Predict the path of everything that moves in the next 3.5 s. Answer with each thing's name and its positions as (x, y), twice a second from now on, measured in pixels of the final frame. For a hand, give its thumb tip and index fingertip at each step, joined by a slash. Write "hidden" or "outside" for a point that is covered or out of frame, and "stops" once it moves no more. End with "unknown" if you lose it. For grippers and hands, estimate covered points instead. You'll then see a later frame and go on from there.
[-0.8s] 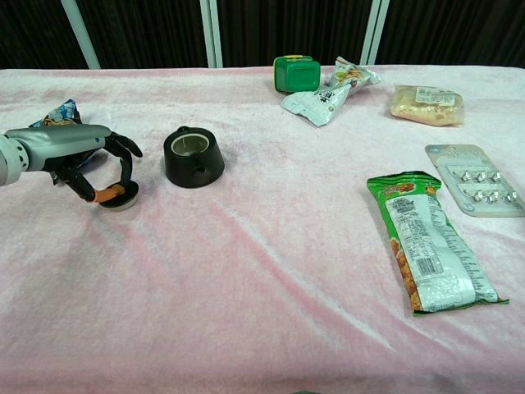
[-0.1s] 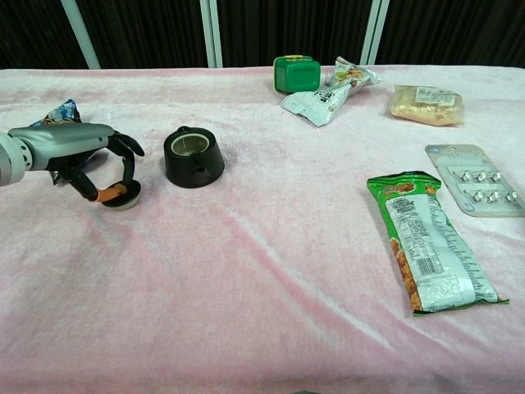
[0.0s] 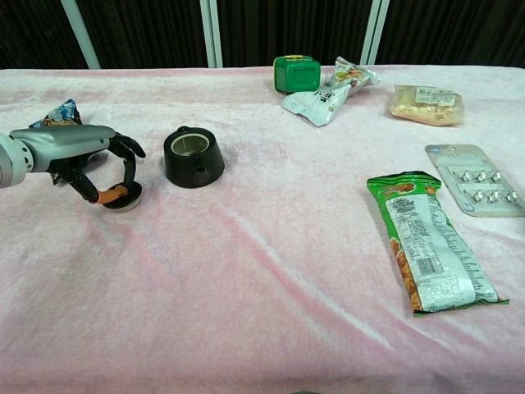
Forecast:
round black teapot lid: (122, 196) (121, 192) (150, 114) (192, 116) (191, 131) (191, 141) stops
five-fingered robot hand: (125, 190)/(128, 184) (123, 185)/(126, 180) (150, 107)/(153, 100) (193, 109)/(195, 103) (194, 125)/(196, 119) (195, 136)/(197, 130) (195, 140)/(197, 134) (194, 140)/(196, 135)

